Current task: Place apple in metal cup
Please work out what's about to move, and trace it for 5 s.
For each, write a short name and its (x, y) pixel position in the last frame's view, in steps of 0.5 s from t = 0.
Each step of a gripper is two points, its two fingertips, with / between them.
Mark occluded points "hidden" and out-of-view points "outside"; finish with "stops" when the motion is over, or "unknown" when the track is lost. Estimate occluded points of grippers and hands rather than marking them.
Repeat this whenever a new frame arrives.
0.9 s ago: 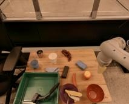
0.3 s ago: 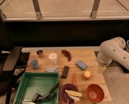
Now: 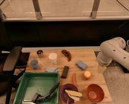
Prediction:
red-yellow apple: (87, 75) (87, 75) (87, 75) (87, 75) (87, 75) (87, 75) (87, 75) (87, 73) (87, 66) (83, 55) (80, 53)
robot's right gripper: (99, 74)/(95, 62) (99, 74)/(95, 62) (99, 70)/(94, 58) (96, 72)/(90, 62) (91, 79)/(86, 68) (90, 80)/(85, 70) (89, 79)/(85, 70) (88, 77)/(86, 72) (88, 68)/(88, 68) (81, 55)/(81, 54) (81, 55)/(81, 54)

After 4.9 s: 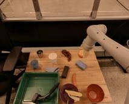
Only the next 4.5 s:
red-yellow apple: (81, 54) (77, 49) (71, 45) (60, 43) (54, 42) (52, 43) (48, 43) (42, 44) (40, 45) (38, 46)
robot's right gripper: (81, 55)/(81, 54) (80, 52)/(80, 51) (71, 46)/(70, 46) (61, 44)/(60, 44) (53, 43)/(52, 43) (53, 44)/(53, 43) (47, 44)/(47, 43) (42, 45)/(42, 44) (43, 49)/(38, 44) (42, 51)/(35, 43)

